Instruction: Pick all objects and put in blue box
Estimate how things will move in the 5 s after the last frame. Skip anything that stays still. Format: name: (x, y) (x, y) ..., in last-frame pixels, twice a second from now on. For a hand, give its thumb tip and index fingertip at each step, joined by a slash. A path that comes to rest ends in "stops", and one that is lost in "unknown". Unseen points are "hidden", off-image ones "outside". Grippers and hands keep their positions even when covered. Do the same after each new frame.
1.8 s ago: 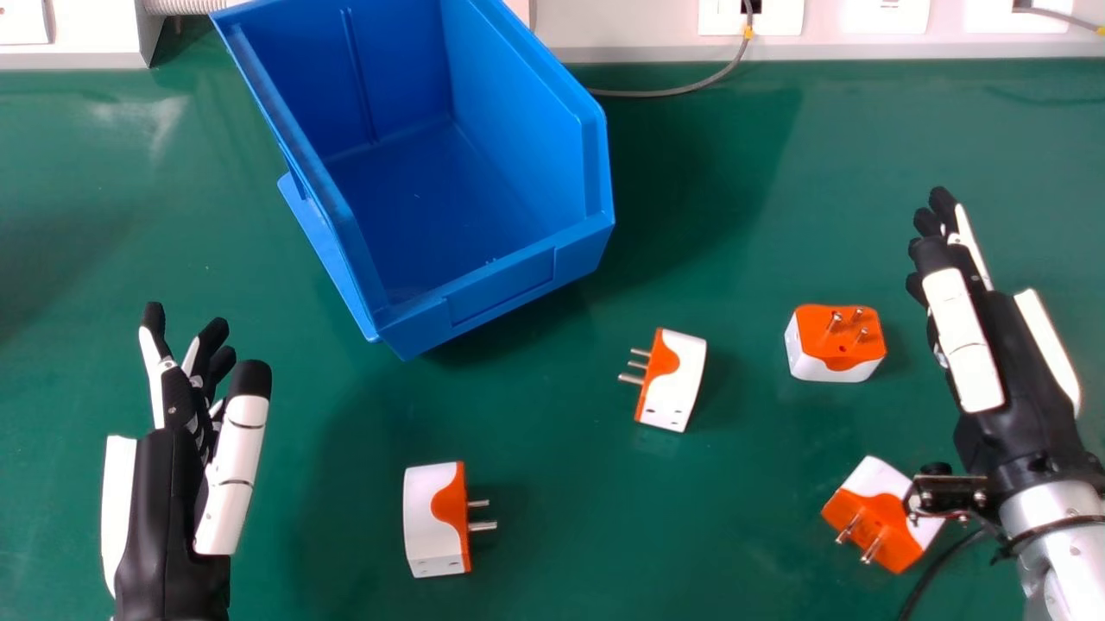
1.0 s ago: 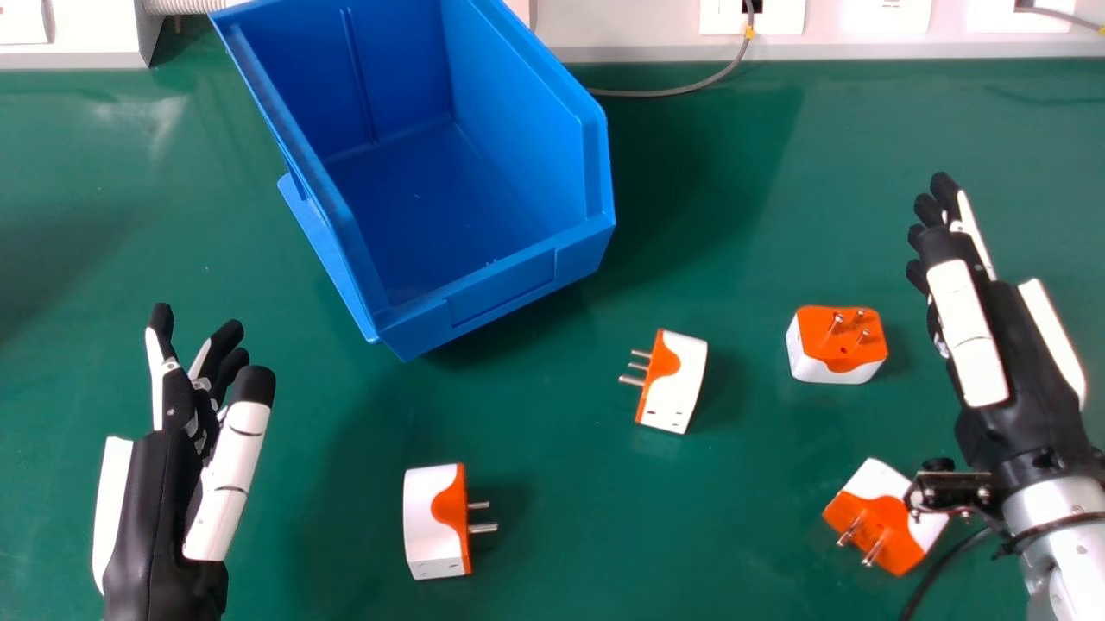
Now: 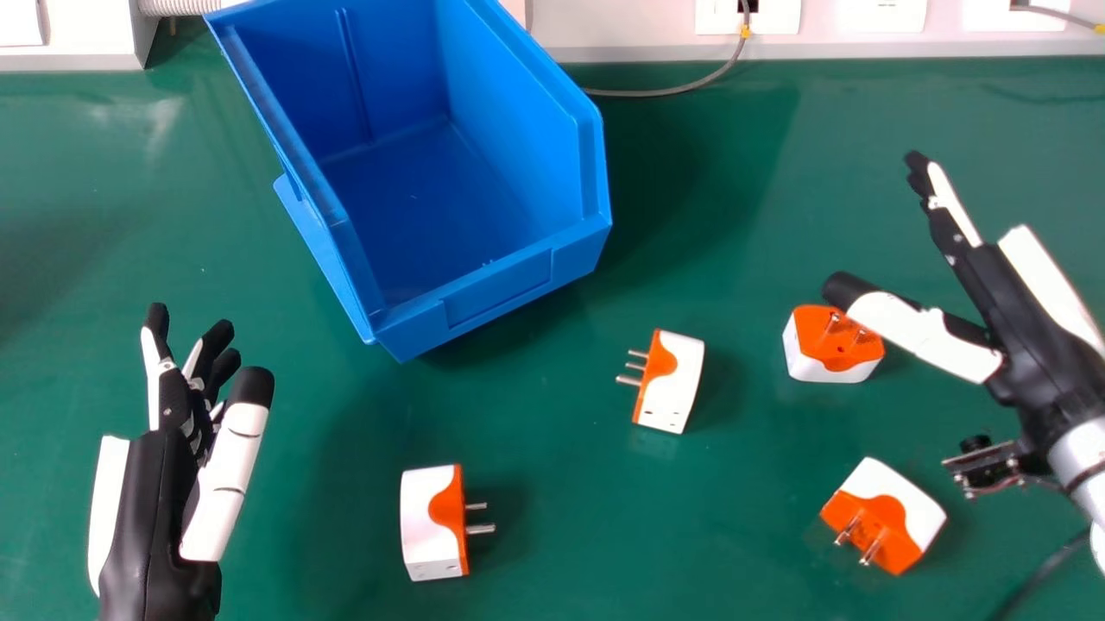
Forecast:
left robot hand: (257, 376)/(159, 310) (250, 377)/(152, 319) (250, 373)/(153, 320) (243, 367)/(149, 312) (239, 367)/(145, 311) (229, 368)/(142, 314) (225, 369)/(143, 316) (218, 368)/(136, 315) (216, 369)/(132, 315) (222, 365)/(137, 313) (223, 358)/(135, 305)
right robot hand: (834, 286)/(913, 160) (786, 354)/(843, 202) (776, 381)/(811, 224) (786, 385)/(796, 221) (819, 402)/(797, 237) (847, 412)/(804, 248) (859, 418)/(811, 260) (858, 420)/(809, 266) (856, 419)/(805, 273) (855, 419)/(800, 286) (849, 393)/(805, 298)

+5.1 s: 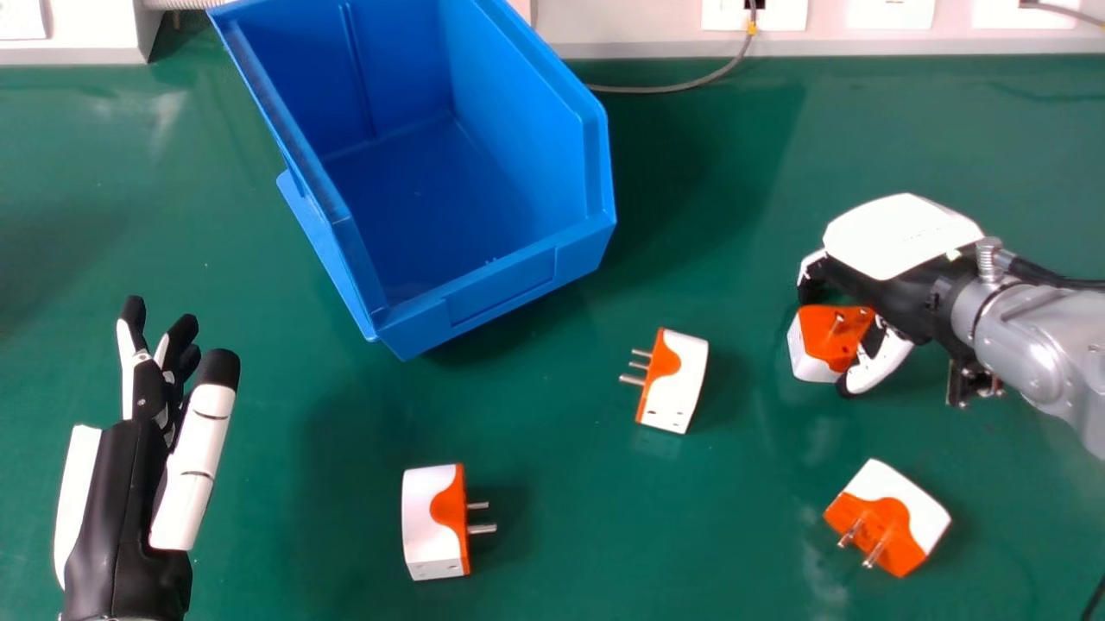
white and orange plug adapter: (836, 343) (838, 350) (833, 343) (819, 316) (805, 290) (721, 255) (595, 293) (477, 262) (438, 188) (433, 171) (433, 170)
left robot hand: (223, 357)/(135, 304) (226, 355)/(134, 301) (228, 351)/(133, 298) (229, 345)/(133, 291) (230, 338)/(133, 285) (243, 331)/(142, 279) (254, 323)/(152, 271) (258, 319)/(158, 269) (267, 322)/(167, 273) (273, 322)/(172, 273) (278, 321)/(176, 271)
right robot hand: (848, 386)/(806, 300) (845, 398)/(810, 308) (835, 395)/(806, 301) (815, 368)/(792, 272) (796, 342)/(779, 243) (717, 317)/(691, 209) (597, 355)/(564, 242) (480, 320)/(447, 212) (441, 244)/(408, 138) (438, 225)/(407, 121) (440, 222)/(411, 120)

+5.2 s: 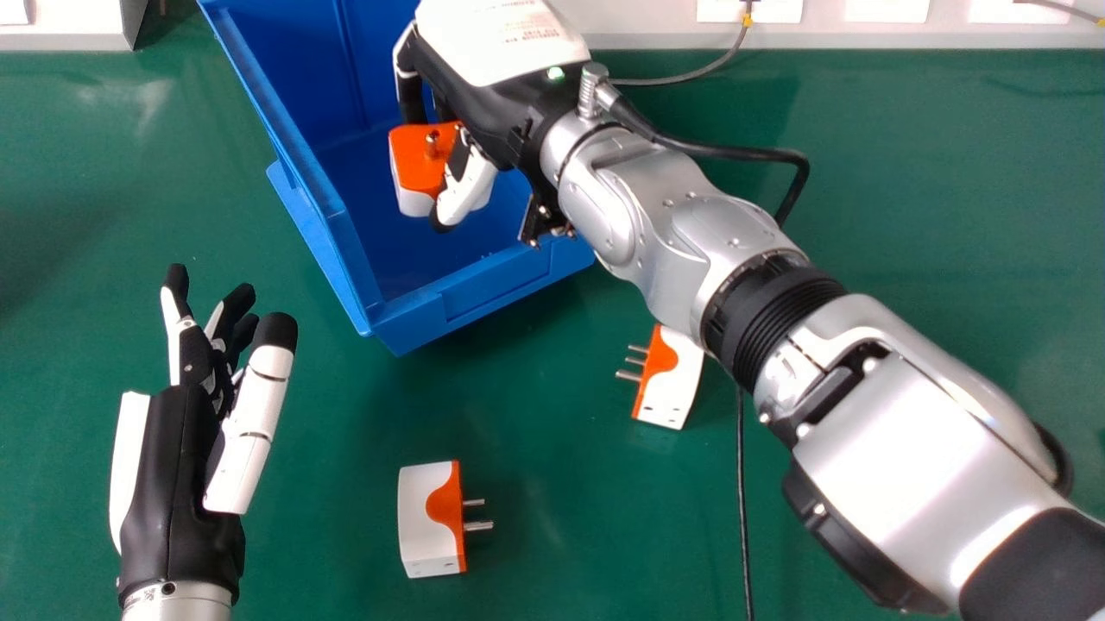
white and orange plug adapter: (433, 169) (420, 128) (432, 119) (426, 124) (428, 128) stops
left robot hand: (280, 321)/(178, 271) (292, 317)/(187, 266) (299, 310)/(193, 260) (292, 302)/(188, 254) (285, 300)/(183, 252) (285, 300)/(183, 252) (281, 295)/(180, 247) (280, 291)/(180, 245) (277, 294)/(175, 248) (268, 293)/(167, 246) (262, 292)/(160, 245)
right robot hand: (440, 221)/(413, 119) (414, 209)/(376, 19) (383, 148)/(401, 0) (461, 141)/(527, 0) (582, 288)/(632, 53) (622, 371)/(675, 166) (622, 431)/(660, 254) (611, 442)/(630, 291) (626, 446)/(624, 300) (632, 444)/(623, 303) (638, 438)/(628, 305)

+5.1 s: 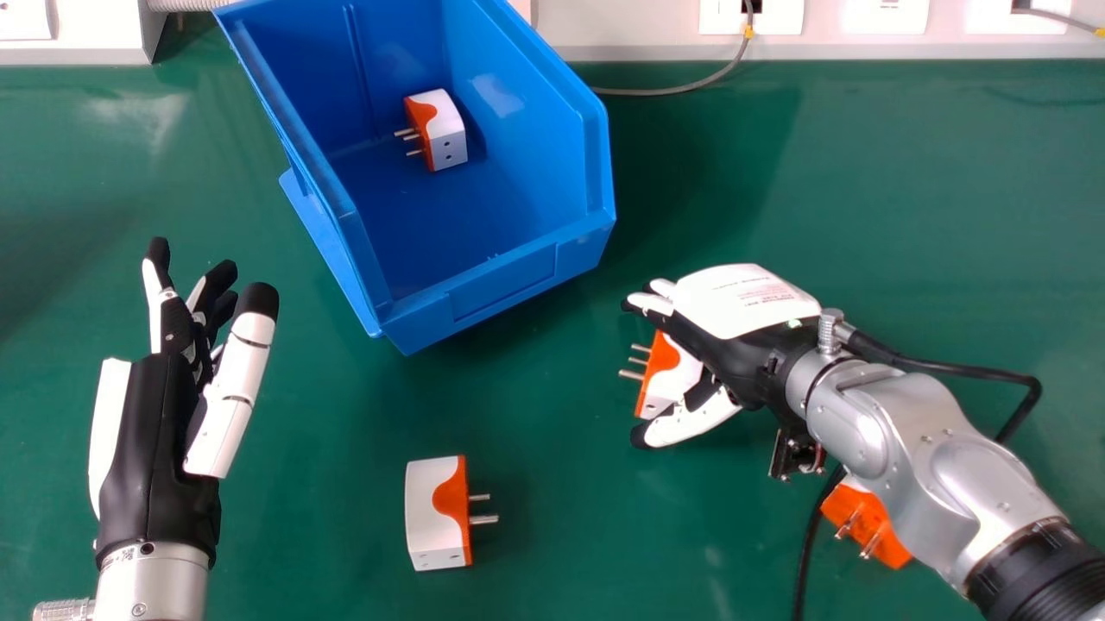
white and orange plug adapter: (670, 374) (676, 372) (682, 369) (682, 342) (687, 355) (685, 362) (662, 362) (604, 334) (505, 249) (403, 147) (365, 117)
right robot hand: (639, 436)/(628, 305) (658, 430)/(634, 304) (677, 424)/(639, 304) (699, 392)/(672, 295) (711, 405)/(687, 304) (708, 414)/(687, 309) (685, 419)/(661, 303) (628, 399)/(597, 269) (535, 317)/(500, 178) (440, 211)/(402, 73) (405, 165)/(370, 54)

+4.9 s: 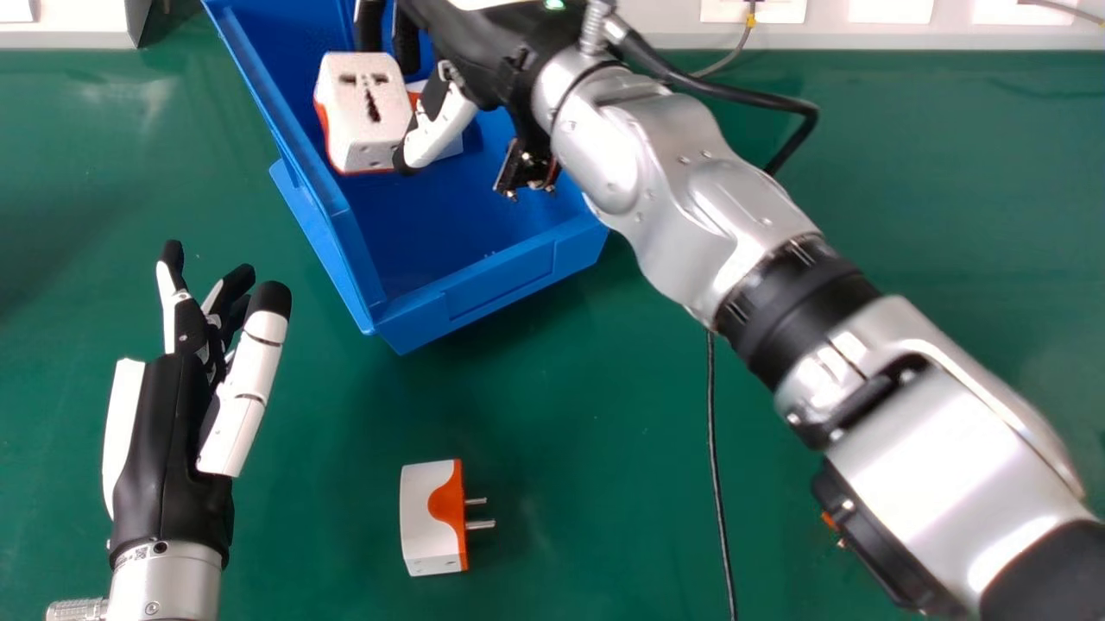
white and orange plug adapter: (363, 112) (377, 137) (383, 153) (377, 153) (396, 180) (430, 224) stops
left robot hand: (273, 290)/(173, 248) (267, 296)/(165, 254) (263, 300)/(160, 256) (262, 299)/(158, 254) (263, 296)/(159, 251) (265, 291)/(161, 247) (266, 292)/(163, 249) (268, 295)/(166, 254) (259, 288)/(157, 242) (252, 290)/(150, 245) (243, 293)/(144, 250)
right robot hand: (402, 160)/(368, 48) (415, 184)/(377, 77) (421, 200)/(382, 96) (414, 198)/(376, 95) (409, 192)/(365, 55) (412, 188)/(359, 2) (417, 186)/(379, 0) (420, 188)/(420, 0) (551, 271)/(596, 0) (704, 367)/(775, 71) (740, 439)/(822, 168)

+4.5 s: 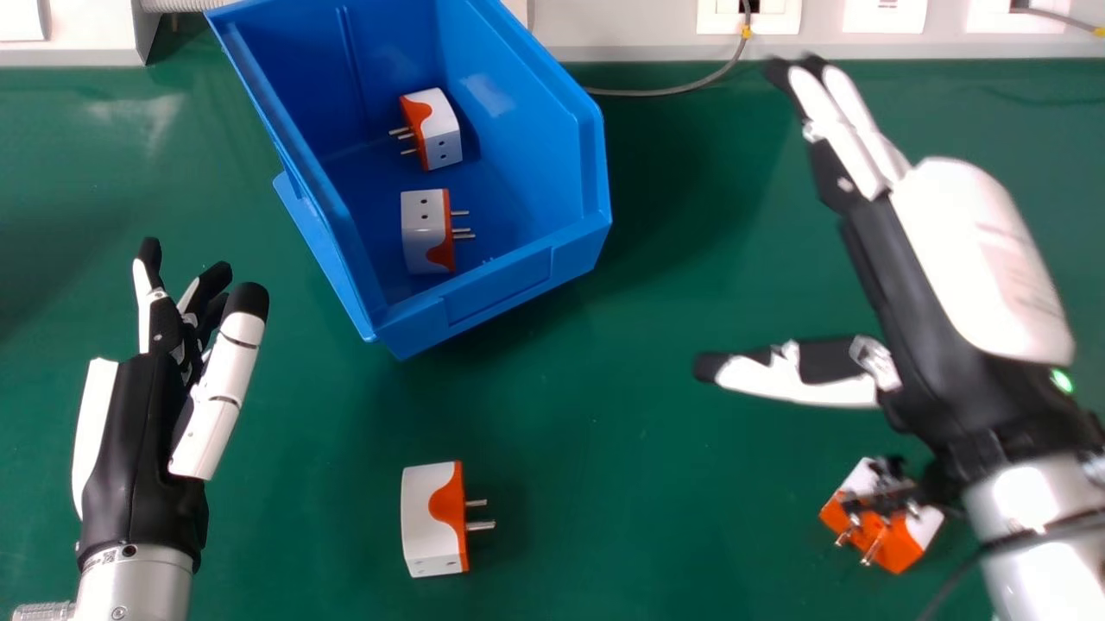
left robot hand: (252, 290)/(150, 245) (243, 293)/(144, 250) (235, 297)/(137, 255) (227, 298)/(130, 258) (221, 298)/(121, 259) (219, 298)/(118, 257) (217, 299)/(114, 259) (215, 298)/(112, 259) (212, 297)/(110, 258) stops
right robot hand: (704, 367)/(775, 71) (740, 439)/(822, 168) (776, 510)/(869, 265) (802, 563)/(895, 341) (821, 604)/(907, 403) (825, 605)/(903, 428) (823, 583)/(900, 430) (824, 571)/(899, 430) (830, 571)/(900, 428) (839, 580)/(900, 429) (850, 575)/(897, 438)

